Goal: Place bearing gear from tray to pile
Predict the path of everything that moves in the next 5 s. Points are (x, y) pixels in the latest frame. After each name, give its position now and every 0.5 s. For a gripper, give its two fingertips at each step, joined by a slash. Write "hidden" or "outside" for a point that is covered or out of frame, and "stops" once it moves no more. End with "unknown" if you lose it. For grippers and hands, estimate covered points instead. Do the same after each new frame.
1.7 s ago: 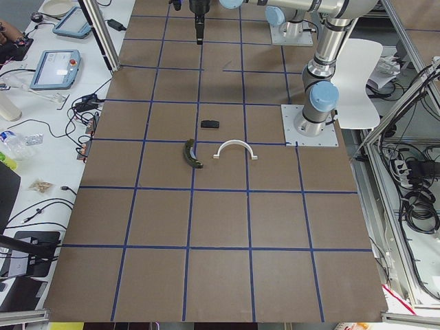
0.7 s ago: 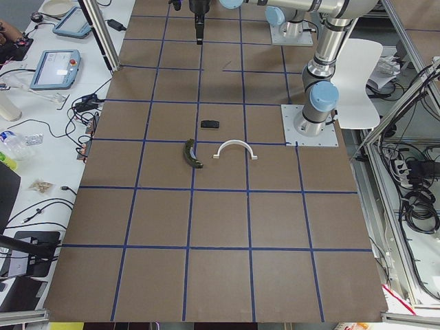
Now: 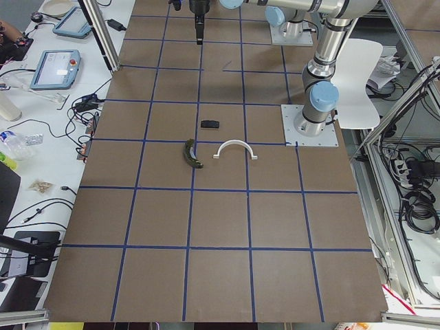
small black bearing gear: hidden hidden hidden hidden hidden (212, 62) (215, 70) (217, 74) stops
robot's left gripper: (200, 45)/(199, 31) (200, 45)/(199, 31) (200, 45)/(199, 31) (200, 45)/(200, 31) (200, 45)/(200, 31) (200, 45)/(200, 31) (201, 47)/(201, 33) (204, 58)/(203, 44) (206, 75)/(205, 62) (216, 76)/(216, 64) (218, 80)/(218, 69)
robot's right gripper: outside outside outside (204, 10)/(205, 8) (209, 39)/(210, 36) (211, 61)/(212, 58) (217, 69)/(218, 66) (210, 55)/(211, 48) (210, 21)/(211, 12) outside outside

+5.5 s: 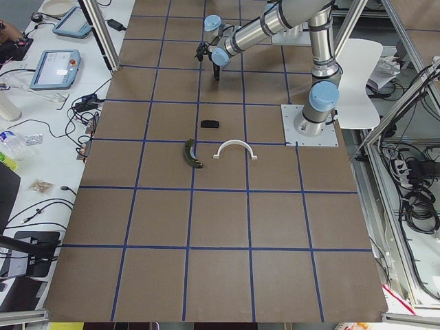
small black bearing gear: (217, 78) (212, 80) (207, 82) (204, 88) (210, 107) (216, 126) (219, 136) stops
robot's left gripper: (218, 81)/(218, 72) (218, 79)/(217, 75) (210, 77)/(210, 73) (204, 93)/(204, 89) (207, 121)/(208, 117) (216, 137)/(217, 132) (217, 140)/(218, 131) (207, 134)/(209, 119) (201, 100)/(203, 84) (208, 65)/(208, 50) (213, 54)/(213, 39)

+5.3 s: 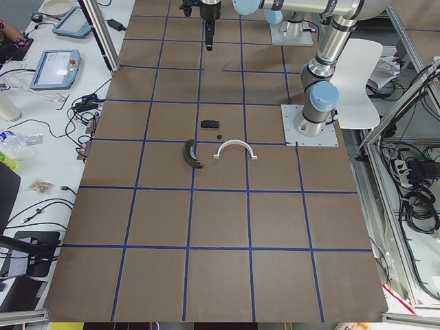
small black bearing gear: hidden hidden hidden hidden (206, 48) (211, 65) (215, 75) (217, 79) stops
robot's left gripper: (210, 51)/(211, 36) (206, 47)/(208, 33) (207, 47)/(209, 33) (208, 48)/(209, 34) (209, 49)/(210, 35) (208, 50)/(210, 36) (207, 52)/(209, 38) (209, 64)/(210, 50) (211, 76)/(210, 63) (216, 82)/(215, 70) (220, 83)/(218, 73)
robot's right gripper: outside outside outside (201, 18)/(201, 16) (208, 50)/(209, 48) (214, 70)/(215, 68) (217, 74)/(219, 70) (207, 52)/(211, 43) (213, 10)/(215, 2) outside outside

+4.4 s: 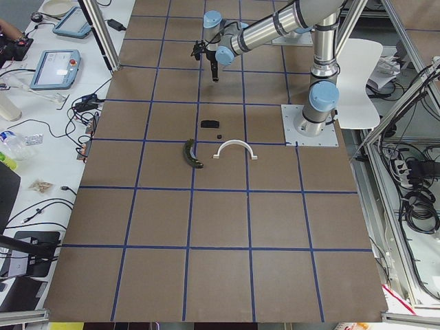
small black bearing gear: (217, 79) (217, 79) (217, 79) (217, 79) (211, 81) (203, 94) (198, 115) (202, 130) (205, 137) stops
robot's left gripper: (215, 81)/(214, 70) (219, 83)/(218, 72) (220, 84)/(219, 75) (218, 83)/(217, 78) (213, 81)/(213, 78) (202, 96)/(202, 92) (199, 121)/(200, 116) (203, 137)/(204, 132) (209, 139)/(209, 135) (207, 139)/(208, 129) (196, 117)/(200, 103)

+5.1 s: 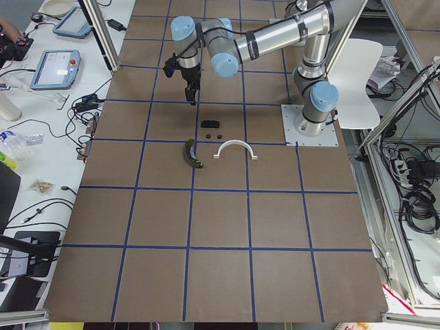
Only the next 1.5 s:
robot's left gripper: (194, 107)/(198, 92) (198, 64)/(200, 49) (214, 50)/(213, 35) (217, 47)/(217, 33)

